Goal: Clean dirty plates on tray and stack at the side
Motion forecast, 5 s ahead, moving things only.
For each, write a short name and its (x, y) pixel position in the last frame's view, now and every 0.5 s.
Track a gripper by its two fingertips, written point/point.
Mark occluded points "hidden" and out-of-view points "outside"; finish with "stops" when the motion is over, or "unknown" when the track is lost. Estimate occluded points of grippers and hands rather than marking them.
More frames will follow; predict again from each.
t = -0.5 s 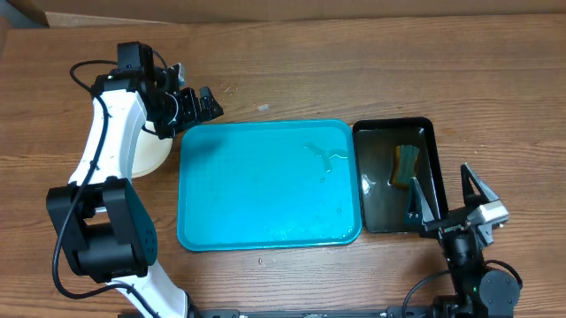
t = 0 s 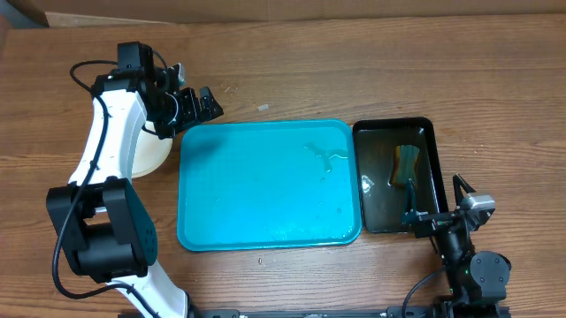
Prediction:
robot's left gripper: (188, 126)/(222, 111) (188, 126)/(222, 111) (188, 126)/(222, 111) (188, 126)/(222, 111) (184, 125)/(219, 111) (149, 93)/(196, 85) (146, 146)/(197, 142) (150, 161)/(202, 169) (138, 170)/(194, 178) (145, 180)/(192, 176) (156, 188)/(201, 185)

